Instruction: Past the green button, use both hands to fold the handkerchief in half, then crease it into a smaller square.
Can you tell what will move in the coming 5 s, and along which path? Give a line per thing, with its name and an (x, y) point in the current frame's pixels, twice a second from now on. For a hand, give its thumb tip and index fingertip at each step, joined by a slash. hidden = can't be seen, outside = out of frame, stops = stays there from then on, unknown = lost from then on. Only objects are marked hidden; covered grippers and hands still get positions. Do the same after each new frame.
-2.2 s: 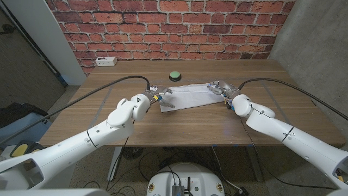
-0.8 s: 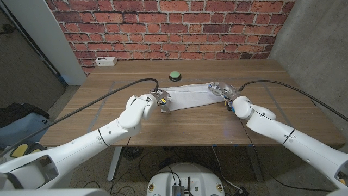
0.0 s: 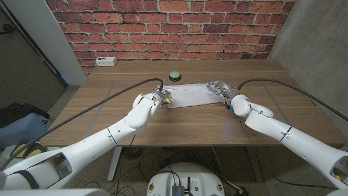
left robot hand: (167, 105)/(171, 94) (168, 104)/(172, 93) (171, 103)/(172, 94) (171, 98)/(171, 88) (170, 93)/(170, 83) (171, 89)/(170, 79) (172, 87)/(171, 75) (176, 84)/(176, 72) (181, 81)/(182, 69) (184, 79)/(188, 66) (187, 77)/(192, 64)
right robot hand: (208, 87)/(207, 84) (208, 88)/(207, 85) (208, 89)/(208, 87) (206, 91)/(207, 88) (205, 92)/(206, 89) (203, 93)/(206, 90) (202, 93)/(205, 91) stops

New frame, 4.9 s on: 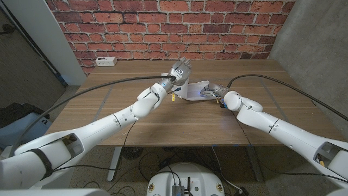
white handkerchief: (194, 89) (195, 88) (197, 88) (198, 89) (200, 90) (202, 91) (203, 92) (204, 93) (203, 94) (204, 94) (207, 94)
left robot hand: (186, 77)/(191, 65) (190, 76)/(195, 63) (196, 76)/(202, 63) (200, 76)/(207, 64) (204, 78)/(211, 66) (208, 79)/(215, 69) (210, 81)/(217, 70) (213, 81)/(221, 71) (215, 81)/(225, 71) stops
right robot hand: (200, 93)/(203, 90) (200, 93)/(203, 90) (200, 93)/(203, 90) (201, 93)/(203, 90) (203, 94)/(205, 91) (204, 95)/(206, 91) (204, 95)/(206, 91) (204, 95)/(206, 91) (206, 95)/(207, 92) (206, 96)/(209, 92) (209, 95)/(211, 88)

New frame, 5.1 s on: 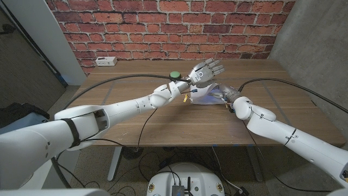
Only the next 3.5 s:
left robot hand: (216, 79)/(225, 70) (214, 81)/(225, 70) (212, 80)/(221, 68) (209, 74)/(213, 61) (204, 70)/(205, 56) (200, 67)/(197, 53) (195, 63)/(188, 52) (191, 60)/(183, 52)
right robot hand: (210, 94)/(211, 88) (217, 90)/(219, 83) (225, 84)/(228, 79) (225, 82)/(228, 76) (225, 81)/(227, 75) (224, 80)/(226, 74) (222, 79)/(226, 73) (221, 77)/(226, 71)

